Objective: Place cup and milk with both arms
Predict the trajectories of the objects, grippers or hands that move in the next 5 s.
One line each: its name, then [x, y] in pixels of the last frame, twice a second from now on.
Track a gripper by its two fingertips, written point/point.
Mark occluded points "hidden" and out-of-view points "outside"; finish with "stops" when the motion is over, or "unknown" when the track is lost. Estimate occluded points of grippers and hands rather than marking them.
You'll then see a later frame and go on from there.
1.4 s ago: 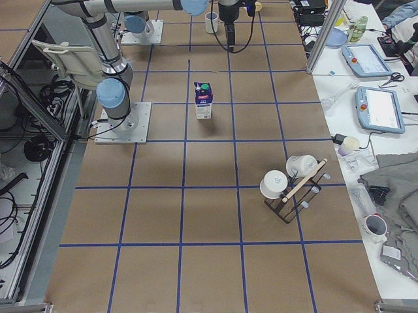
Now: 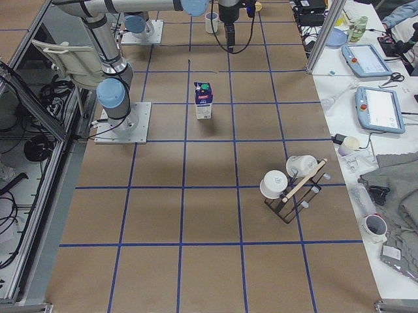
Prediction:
robot's left gripper: outside outside outside [208, 0]/[214, 8] [204, 6]/[211, 13] [203, 9]/[211, 17] [203, 14]/[210, 21] [205, 19]/[208, 22] [209, 17]/[210, 18] [220, 9]/[221, 9] [230, 17]/[231, 17]
robot's right gripper: [229, 39]/[231, 52] [228, 40]/[230, 53] [225, 44]/[227, 57] [221, 50]/[224, 63] [218, 57]/[222, 69] [217, 59]/[221, 72] [217, 57]/[220, 70] [220, 54]/[221, 67] [223, 51]/[223, 64] [223, 51]/[223, 63] [221, 54]/[221, 67]

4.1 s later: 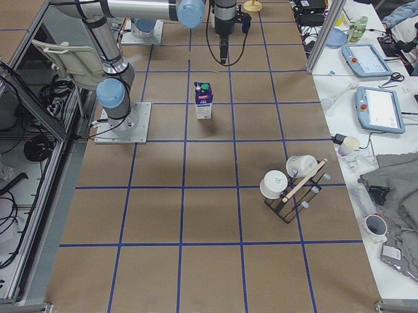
blue and white milk carton: [204, 100] [204, 100] [204, 100] [204, 100] [204, 100] [205, 100] [209, 99] [219, 93] [237, 81] [246, 72] [244, 70]
white cup: [215, 20] hidden hidden hidden hidden [239, 63] stops
robot's left gripper: [212, 15]/[213, 15] [223, 10]/[224, 10] [233, 22]/[233, 22] [236, 45]/[237, 45] [233, 57]/[234, 58] [229, 56]/[237, 59] [238, 35]/[250, 39] [243, 8]/[251, 13] outside outside outside
robot's right gripper: [223, 51]/[223, 63] [223, 51]/[223, 64] [218, 58]/[218, 71] [209, 74]/[210, 86] [204, 81]/[205, 94] [202, 83]/[203, 94] [204, 86]/[204, 92] [222, 77]/[223, 83] [242, 63]/[242, 69] [245, 59]/[245, 64] [243, 56]/[243, 61]

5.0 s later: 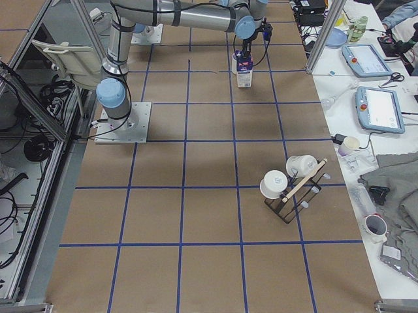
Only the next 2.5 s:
robot's right gripper: [243, 56]/[243, 61] [242, 56]/[242, 62] [245, 48]/[246, 59] [236, 38]/[237, 49] [235, 30]/[236, 42] [238, 30]/[239, 42]

